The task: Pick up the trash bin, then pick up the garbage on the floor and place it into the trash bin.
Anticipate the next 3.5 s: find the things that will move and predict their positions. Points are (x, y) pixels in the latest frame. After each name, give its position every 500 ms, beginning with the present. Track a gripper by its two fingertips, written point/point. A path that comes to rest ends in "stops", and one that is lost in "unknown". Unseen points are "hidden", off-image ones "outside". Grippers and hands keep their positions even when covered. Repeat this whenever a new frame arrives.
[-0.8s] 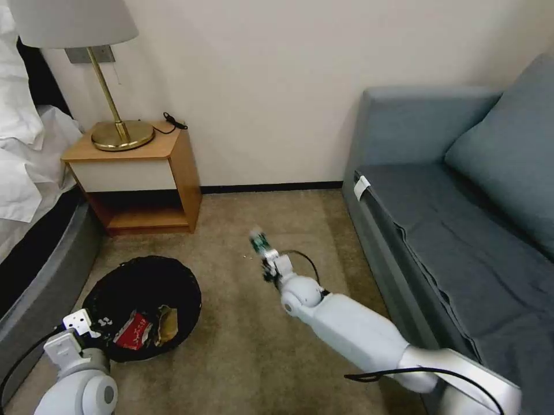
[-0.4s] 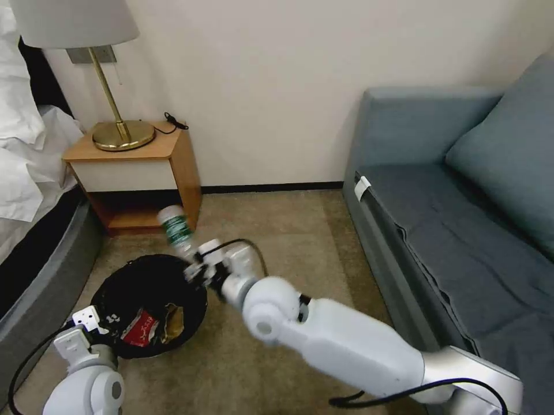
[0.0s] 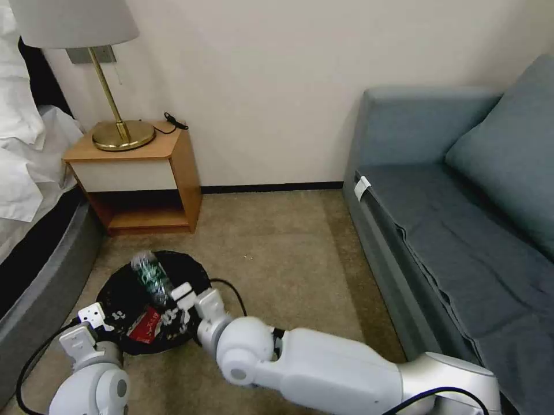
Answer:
trash bin with black liner: (153, 303) (156, 301) (160, 308) (164, 314) stops
plastic bottle with green label: (154, 280) (174, 300) (185, 311) (189, 315) stops
red wrapper: (145, 325) (148, 324) (160, 330) (170, 336) stops
robot's left gripper: (115, 310)/(116, 309) (117, 309)/(118, 308) (124, 316)/(125, 316) (131, 333)/(132, 332) (124, 326)/(134, 318) (99, 284)/(134, 273) (114, 270)/(157, 263) (132, 270)/(175, 266)
robot's right gripper: (174, 302)/(163, 310) (190, 296)/(166, 313) (204, 262)/(167, 284) (218, 245)/(181, 263) (223, 245)/(187, 262) (259, 218)/(222, 230) (384, 189)/(336, 192) (410, 228)/(359, 224)

